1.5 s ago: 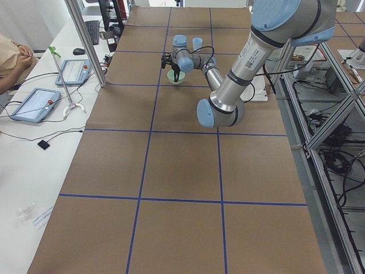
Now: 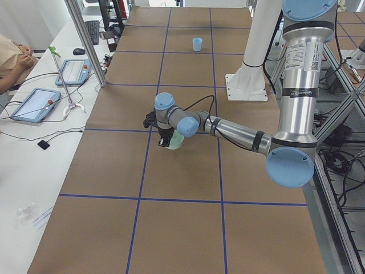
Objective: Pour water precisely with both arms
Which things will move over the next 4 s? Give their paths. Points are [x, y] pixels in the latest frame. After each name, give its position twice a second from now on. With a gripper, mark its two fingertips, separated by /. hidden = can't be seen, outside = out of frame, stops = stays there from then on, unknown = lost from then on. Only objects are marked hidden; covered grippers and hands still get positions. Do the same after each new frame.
light green bowl: [173, 140] [172, 146] [170, 153] [168, 159] [168, 160] [168, 160] hidden hidden hidden
robot's left gripper: [167, 146]/[167, 146] [164, 160]/[165, 160] [163, 164]/[164, 162] [150, 167]/[158, 154] [138, 174]/[148, 158] [133, 189]/[143, 170] [144, 206]/[152, 185] [147, 207]/[153, 186] [153, 206]/[158, 185]

